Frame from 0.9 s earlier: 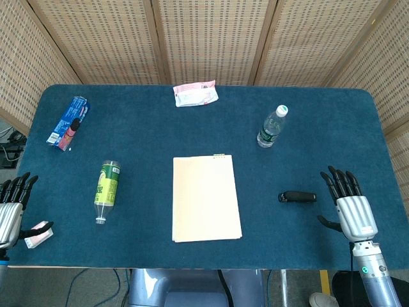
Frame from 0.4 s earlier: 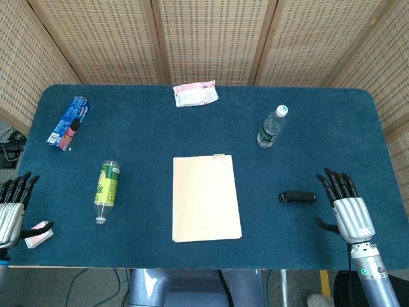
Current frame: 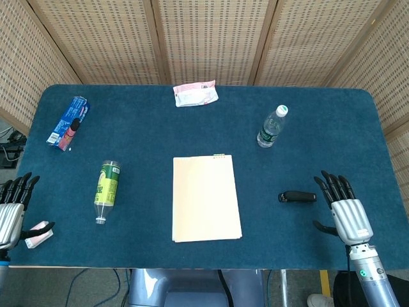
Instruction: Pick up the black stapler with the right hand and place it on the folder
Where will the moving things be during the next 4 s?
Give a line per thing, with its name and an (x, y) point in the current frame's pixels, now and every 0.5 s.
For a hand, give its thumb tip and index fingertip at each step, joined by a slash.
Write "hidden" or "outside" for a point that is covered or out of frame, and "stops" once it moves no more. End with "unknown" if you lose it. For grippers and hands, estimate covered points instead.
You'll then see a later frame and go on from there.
black stapler: (298, 197) (298, 197) (298, 197) (298, 197) (296, 193) (259, 197) (224, 200) (206, 203) (212, 206)
right robot hand: (313, 221)/(314, 177) (302, 217)/(300, 178) (293, 214)/(291, 185) (295, 209)/(293, 186) (291, 200)/(292, 187) (257, 204)/(254, 190) (223, 207)/(218, 193) (203, 210)/(197, 191) (206, 213)/(196, 187)

